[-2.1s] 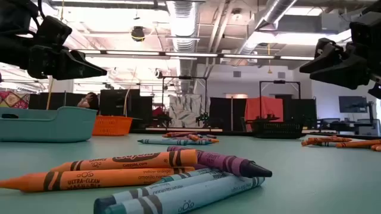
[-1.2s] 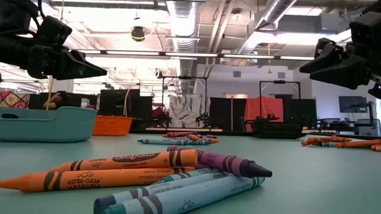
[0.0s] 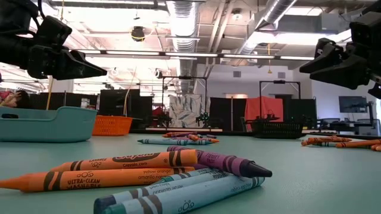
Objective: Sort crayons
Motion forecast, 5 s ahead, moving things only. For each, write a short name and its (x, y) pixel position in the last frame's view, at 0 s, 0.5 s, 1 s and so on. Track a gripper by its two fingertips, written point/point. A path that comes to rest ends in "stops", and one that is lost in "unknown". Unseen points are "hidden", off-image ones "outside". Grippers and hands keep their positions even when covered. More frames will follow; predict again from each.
robot's right gripper: (311, 79)/(300, 72) (311, 79)/(300, 72) (311, 79)/(300, 72) (311, 79)/(300, 72) (311, 79)/(300, 72) (311, 79)/(300, 72) (311, 79)/(300, 72) (312, 72)/(301, 67) (314, 15)/(301, 24) outside/(303, 11) outside

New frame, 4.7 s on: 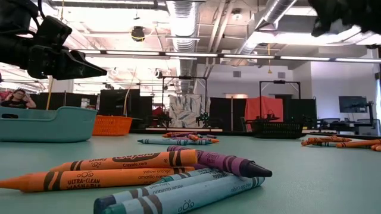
robot's right gripper: outside outside outside outside outside outside outside outside outside outside/(359, 96) (320, 100)/(283, 100)

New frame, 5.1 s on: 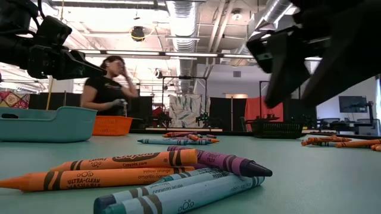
purple crayon: (219, 162) (219, 162) (219, 161) (216, 160) (212, 158) (220, 155) (225, 153) (225, 151) (226, 150) (227, 137) (229, 121)
robot's right gripper: (311, 104)/(273, 103) (272, 79)/(238, 80) (270, 173)/(237, 164) (254, 173)/(241, 170) (256, 179)/(256, 179) (283, 174)/(283, 173) (305, 177)/(291, 174) (322, 155)/(286, 154) (247, 136)/(234, 136) (228, 157)/(225, 154) (235, 162)/(234, 161)

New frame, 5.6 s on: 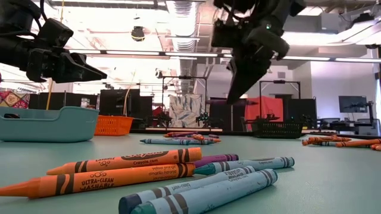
purple crayon: (231, 102) (254, 95) (269, 110) hidden hidden hidden hidden hidden hidden hidden hidden
light blue crayon: (165, 141) (165, 141) (165, 141) (165, 141) (165, 141) (165, 141) (165, 141) (163, 141) (156, 140) (149, 139) (141, 138)
robot's left gripper: (105, 78)/(101, 80) (105, 78)/(101, 80) (105, 77)/(101, 79) (105, 78)/(101, 77) (98, 48)/(86, 41) (121, 33)/(108, 28) (152, 94)/(142, 96) (151, 134)/(145, 135) (153, 141)/(149, 143) (147, 143)/(147, 143) (112, 121)/(112, 121)
robot's right gripper: (229, 100)/(229, 100) (253, 92)/(253, 92) (267, 104)/(267, 104) (274, 124)/(274, 124) (262, 98)/(264, 98) (244, 51)/(243, 56) (270, 36)/(261, 46) (315, 54)/(297, 63) (317, 48)/(299, 56) (315, 47)/(297, 56) (309, 49)/(293, 56)

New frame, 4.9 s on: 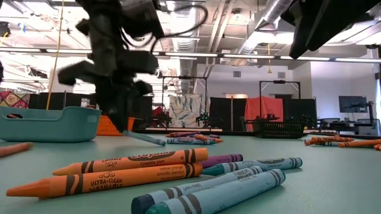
light blue crayon: (143, 138) (135, 140) (129, 142) (129, 142) (127, 142) (119, 140) (86, 118) (52, 95) hidden hidden hidden
orange crayon: (11, 150) (85, 149) (151, 148) (185, 146) (211, 147) (229, 147) (230, 147) (231, 147) stops
robot's left gripper: (121, 129)/(121, 129) (76, 83)/(76, 83) (126, 123)/(113, 127) (134, 135)/(125, 137) (123, 151)/(117, 152) (121, 140)/(121, 140) (95, 91)/(95, 91) (45, 87)/(45, 87) (46, 119)/(46, 119) (57, 117)/(48, 119) (93, 89)/(84, 90)
robot's right gripper: (311, 48)/(295, 56) (291, 83)/(279, 86) (263, 83)/(255, 90) (256, 83)/(251, 90) (264, 95)/(261, 100) (263, 99)/(263, 104) (274, 125)/(276, 128) (252, 118)/(252, 120) (227, 132)/(232, 130) (230, 157)/(235, 153) (234, 151)/(234, 151)

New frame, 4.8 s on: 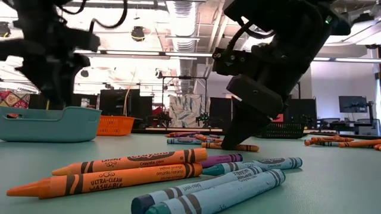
orange crayon: (230, 147) (232, 113) (227, 63) hidden hidden hidden hidden (176, 12) (150, 54) (121, 98) (109, 114)
robot's left gripper: (73, 103)/(62, 105) (126, 66)/(118, 65) (165, 6)/outside outside outside outside outside outside (154, 54)/(153, 54) (127, 97)/(127, 97) (115, 116)/(113, 117)
robot's right gripper: (235, 158)/(236, 157) (226, 115)/(226, 115) (202, 11)/(202, 11) outside outside outside outside outside (216, 39)/(226, 37) (223, 50)/(234, 51) (221, 62)/(233, 63)

